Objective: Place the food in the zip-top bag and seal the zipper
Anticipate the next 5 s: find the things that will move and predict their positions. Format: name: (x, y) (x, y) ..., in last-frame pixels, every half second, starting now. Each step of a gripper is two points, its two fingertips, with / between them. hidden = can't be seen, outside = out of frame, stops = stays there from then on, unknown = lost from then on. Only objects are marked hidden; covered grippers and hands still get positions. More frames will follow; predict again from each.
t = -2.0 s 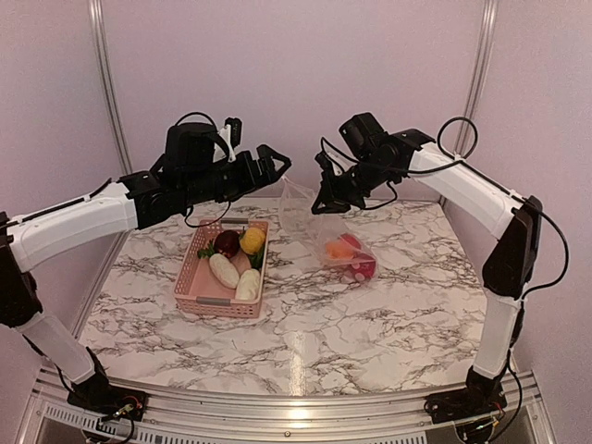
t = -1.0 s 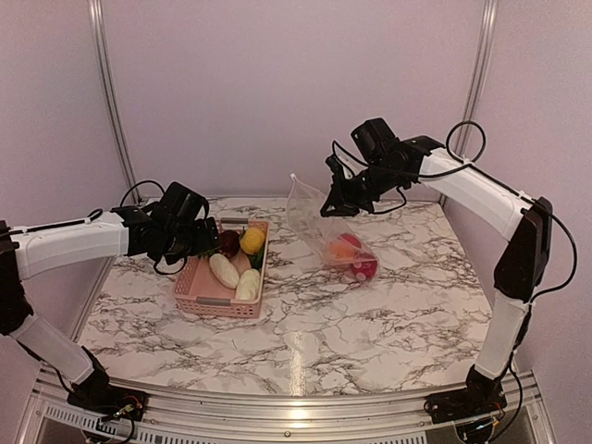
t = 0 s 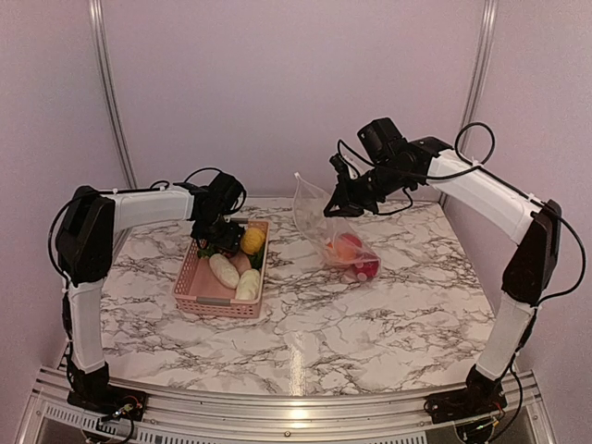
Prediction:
clear zip-top bag: (334, 232) (333, 232) (333, 232) (330, 233) (325, 234) (321, 239) (318, 238) (318, 233) (318, 227) (318, 214) (325, 220)
dark red apple: (227, 243) (227, 243) (223, 246) (232, 216) (262, 177) (286, 190) (313, 233) (321, 245) (318, 242) (310, 236) (324, 244)
orange fruit: (341, 251) (341, 250) (341, 250) (341, 251) (337, 252) (330, 252) (330, 253) (332, 253) (330, 249) (313, 238) (313, 244)
round red fruit: (366, 266) (365, 266) (365, 266) (365, 266) (362, 267) (351, 269) (349, 270) (351, 270) (345, 268) (324, 264) (332, 268)
pinkish red fruit: (350, 245) (350, 245) (350, 245) (348, 245) (346, 245) (337, 245) (336, 244) (336, 244) (333, 240) (315, 230) (314, 234)
robot's left gripper: (207, 236)/(234, 245) (210, 238)/(236, 247) (215, 240)/(235, 245) (212, 219)/(234, 218) (254, 170)/(271, 163) (275, 194)/(293, 186) (277, 195)/(307, 181) (255, 173)/(285, 158) (270, 226)/(283, 221) (309, 190)/(309, 190) (312, 187)/(312, 187)
robot's right gripper: (326, 213)/(326, 213) (326, 212)/(326, 212) (326, 212)/(326, 212) (322, 215)/(322, 215) (312, 214)/(312, 214) (307, 203)/(307, 203) (308, 205)/(308, 205) (308, 205)/(308, 205) (308, 210)/(308, 210) (339, 183)/(339, 183) (357, 169)/(357, 169)

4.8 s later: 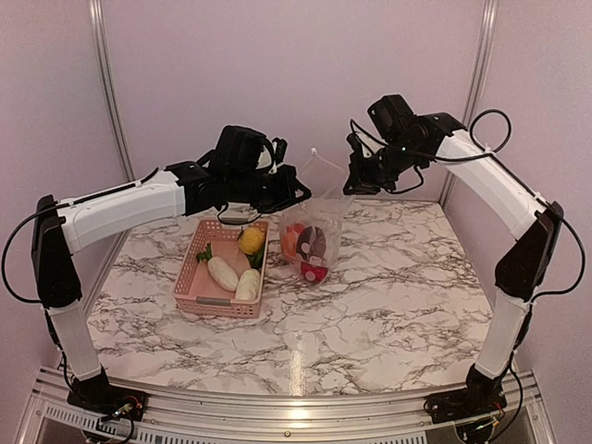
clear zip-top bag: (314, 219) (339, 222) (342, 226) (336, 228) stops
dark red apple: (311, 243) (339, 245) (343, 245) (337, 245) stops
white radish with short leaves: (220, 269) (220, 269) (220, 269) (220, 269) (220, 271) (219, 274) (233, 237) (253, 187) (284, 178) (306, 205) (308, 217)
orange fruit: (292, 243) (338, 244) (355, 245) (353, 245) stops
round red fruit: (314, 270) (355, 265) (371, 262) stops
pinkish red fruit: (297, 234) (336, 233) (352, 233) (351, 233) stops
robot's left gripper: (309, 195)/(309, 195) (301, 201)/(320, 193) (237, 227)/(269, 218) (204, 256)/(235, 247) (202, 273)/(229, 262) (208, 278)/(230, 269) (214, 267)/(231, 260) (238, 200)/(253, 189) (289, 177)/(299, 166) (298, 214)/(308, 202) (300, 232)/(312, 217)
robot's right gripper: (347, 191)/(347, 191) (354, 184)/(354, 184) (337, 201)/(337, 201) (326, 206)/(326, 206) (325, 214)/(325, 214) (325, 214)/(325, 214) (327, 215)/(327, 215) (326, 214)/(326, 214) (322, 208)/(322, 208) stops

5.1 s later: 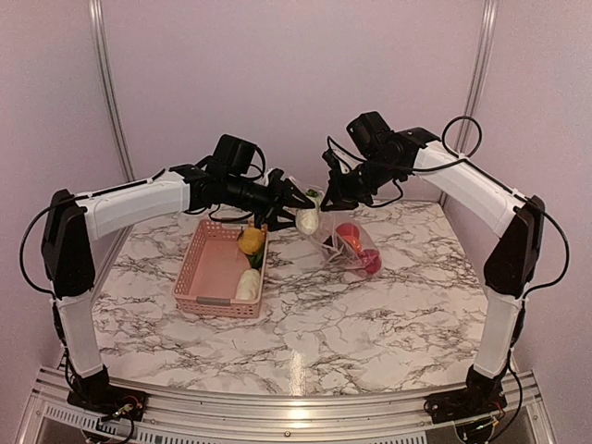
clear zip-top bag: (333, 230) (332, 232) (331, 231) (331, 231) (338, 209) (334, 218) (344, 229) (351, 231) (348, 232) stops
dark red apple: (333, 246) (333, 246) (333, 246) (333, 246) (329, 240) (326, 254) (346, 256) (363, 255) stops
white radish with short leaves: (308, 215) (336, 241) (333, 242) (333, 242) (339, 224) (333, 233) (336, 242) (343, 241) stops
orange fruit: (349, 246) (349, 246) (349, 246) (349, 246) (323, 231) (313, 243) (344, 243) (365, 242) stops
round red fruit: (368, 262) (368, 262) (368, 262) (368, 262) (342, 255) (331, 269) (362, 264) (383, 260) stops
pinkish red fruit: (347, 235) (347, 235) (347, 235) (347, 235) (316, 220) (309, 231) (341, 233) (362, 233) stops
robot's left gripper: (301, 223)/(312, 207) (300, 213)/(320, 181) (270, 169)/(286, 150) (284, 233)/(294, 227) (332, 184)/(332, 184) (345, 190)/(345, 190) (347, 183)/(351, 178) (283, 239)/(313, 230) (201, 215)/(233, 201) (200, 245)/(236, 238) (221, 275)/(247, 273)
robot's right gripper: (323, 208)/(323, 208) (323, 207)/(323, 207) (322, 208)/(322, 208) (322, 207)/(322, 207) (364, 163)/(364, 163) (373, 184)/(373, 184) (376, 173)/(376, 173) (352, 209)/(352, 209) (340, 204)/(340, 204) (338, 204)/(338, 204) (338, 209)/(338, 209)

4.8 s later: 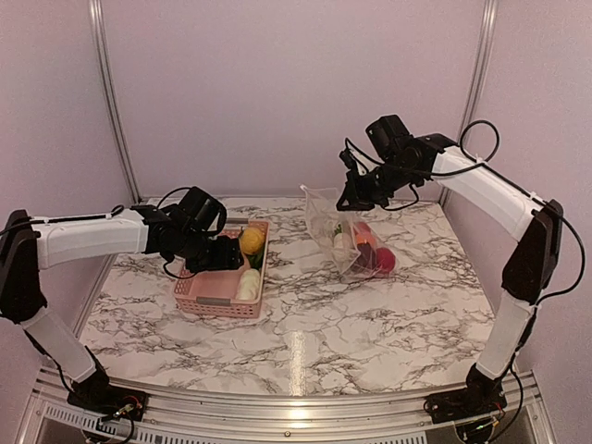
clear zip-top bag: (347, 234) (346, 235) (346, 236) (346, 237) (346, 237) (340, 238) (328, 238) (322, 238) stops
dark red apple: (364, 255) (364, 256) (364, 257) (364, 258) (364, 258) (358, 260) (342, 265) (330, 265) (328, 265) stops
white radish with short leaves: (342, 245) (341, 245) (341, 246) (341, 247) (341, 247) (336, 248) (322, 252) (313, 250) stops
white radish with long leaves: (250, 278) (250, 278) (250, 279) (248, 276) (252, 242) (270, 180) (291, 145) (297, 164) (312, 211) (314, 224) (314, 234)
yellow peach: (252, 241) (250, 241) (250, 239) (251, 240) (251, 241) (245, 241) (237, 241) stops
orange fruit: (364, 242) (364, 243) (364, 244) (364, 244) (363, 245) (357, 247) (344, 250) (337, 256) stops
round red fruit: (384, 260) (384, 260) (384, 260) (384, 260) (384, 260) (377, 264) (361, 272) (348, 278) stops
pinkish red fruit: (360, 233) (360, 233) (359, 234) (358, 234) (358, 234) (351, 237) (336, 242) (329, 247) hidden hidden hidden
robot's left gripper: (215, 265)/(242, 262) (229, 284)/(252, 281) (236, 289)/(257, 286) (239, 291)/(256, 288) (237, 253)/(255, 250) (262, 190)/(275, 181) (284, 166)/(297, 158) (289, 183)/(305, 178) (291, 190)/(323, 180) (270, 171)/(307, 160) (272, 220)/(291, 217)
robot's right gripper: (338, 208)/(338, 208) (337, 209)/(337, 209) (336, 215)/(336, 215) (337, 215)/(337, 215) (336, 216)/(336, 216) (333, 211)/(333, 211) (326, 201)/(326, 201) (323, 193)/(323, 193) stops

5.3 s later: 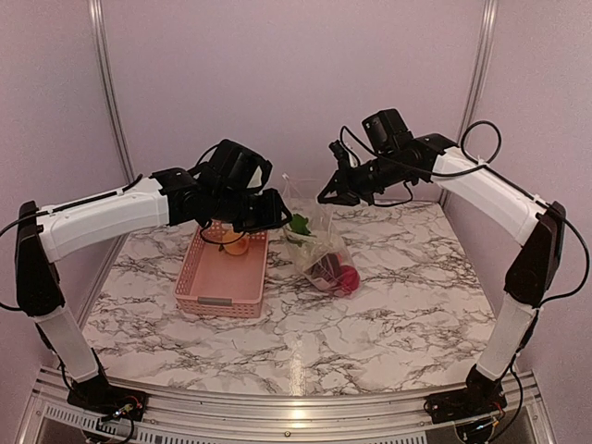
clear zip-top bag: (317, 240) (322, 225) (344, 223) (352, 234) (349, 234) (347, 233) (344, 235) (342, 237) stops
dark red apple: (325, 267) (318, 260) (349, 257) (364, 265) (361, 265) (358, 265) (355, 266) stops
white radish with short leaves: (309, 253) (304, 241) (334, 241) (346, 248) (342, 249) (340, 249) (337, 250) stops
white radish with long leaves: (313, 238) (320, 226) (345, 229) (356, 238) (353, 238) (352, 238) (349, 239) stops
orange fruit: (333, 260) (317, 251) (352, 254) (369, 257) (368, 257) (365, 257) stops
round red fruit: (346, 279) (330, 276) (362, 271) (382, 277) (380, 277) stops
robot's left gripper: (278, 221)/(290, 218) (316, 172)/(317, 171) (315, 188)/(317, 187) (289, 204)/(321, 193) (238, 181)/(274, 174) (201, 222)/(238, 217) (220, 238)/(250, 235) (221, 240)/(251, 236) (216, 239)/(247, 236) (217, 240)/(249, 237) (219, 246)/(250, 244)
robot's right gripper: (319, 200)/(319, 200) (345, 172)/(345, 172) (362, 179)/(362, 179) (353, 190)/(353, 190) (345, 190)/(345, 190) (343, 191)/(343, 191) (336, 193)/(336, 193) (334, 198)/(334, 198) stops

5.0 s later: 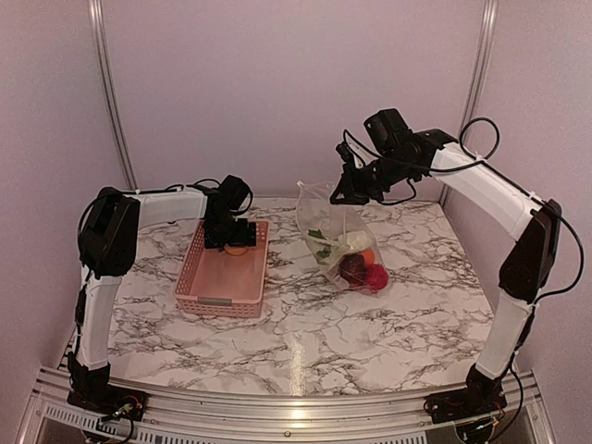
clear zip-top bag: (340, 239) (339, 239) (339, 240) (338, 241) (336, 243) (336, 244) (332, 243) (327, 241) (327, 242) (316, 245) (312, 272)
dark red apple: (352, 268) (352, 268) (351, 269) (350, 270) (350, 270) (350, 270) (347, 270) (344, 269) (345, 271) (309, 291) hidden
white radish with short leaves: (336, 253) (336, 253) (335, 255) (334, 256) (333, 256) (333, 256) (329, 256) (324, 255) (326, 258) (288, 270) (284, 292)
white radish with long leaves: (345, 241) (344, 241) (343, 241) (342, 242) (341, 242) (341, 242) (339, 243) (337, 245) (337, 247) (318, 264) (313, 284)
yellow peach: (235, 241) (235, 241) (233, 235) (250, 225) (278, 213) (299, 200) (306, 217) (311, 244) (314, 249) (303, 259) (300, 285)
round red fruit: (376, 277) (376, 277) (375, 277) (375, 277) (375, 277) (374, 277) (371, 278) (367, 279) (367, 279) (327, 298) (327, 313)
robot's left gripper: (219, 246)/(250, 244) (223, 243)/(249, 242) (220, 245)/(245, 244) (234, 231)/(258, 226) (277, 213)/(293, 205) (294, 204)/(311, 192) (296, 218)/(319, 203) (289, 190)/(318, 175) (249, 202)/(278, 199) (245, 223)/(267, 234) (265, 229)/(279, 252)
robot's right gripper: (331, 201)/(331, 201) (329, 202)/(329, 202) (329, 202)/(329, 202) (323, 204)/(323, 204) (319, 205)/(319, 205) (319, 205)/(319, 205) (321, 197)/(321, 197) (321, 197)/(321, 197) (322, 201)/(322, 201) (338, 194)/(338, 194) (328, 241)/(328, 241)

